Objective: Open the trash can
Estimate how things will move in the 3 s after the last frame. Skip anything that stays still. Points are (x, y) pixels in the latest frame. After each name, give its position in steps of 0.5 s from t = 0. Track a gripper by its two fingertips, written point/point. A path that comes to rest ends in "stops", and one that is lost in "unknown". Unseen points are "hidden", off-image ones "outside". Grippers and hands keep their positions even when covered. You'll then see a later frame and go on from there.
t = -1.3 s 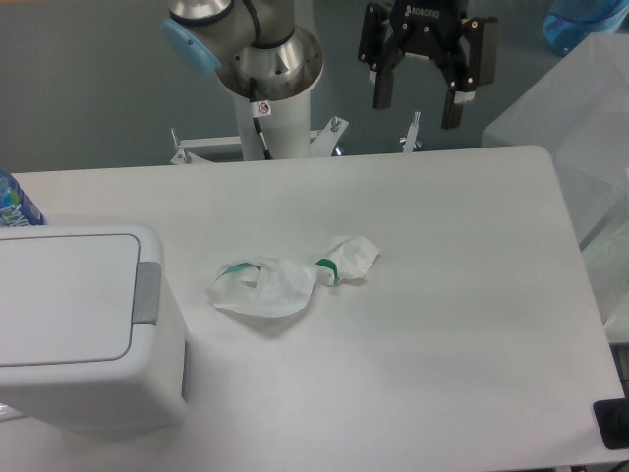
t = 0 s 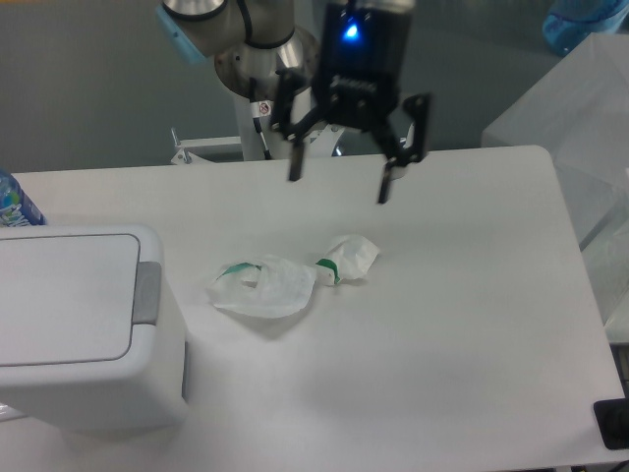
gripper: (380, 201)/(297, 181) (293, 254)/(216, 229) (264, 291)/(185, 273) (250, 315)/(171, 298) (241, 316)/(164, 299) (236, 316)/(159, 299) (235, 317)/(160, 300)

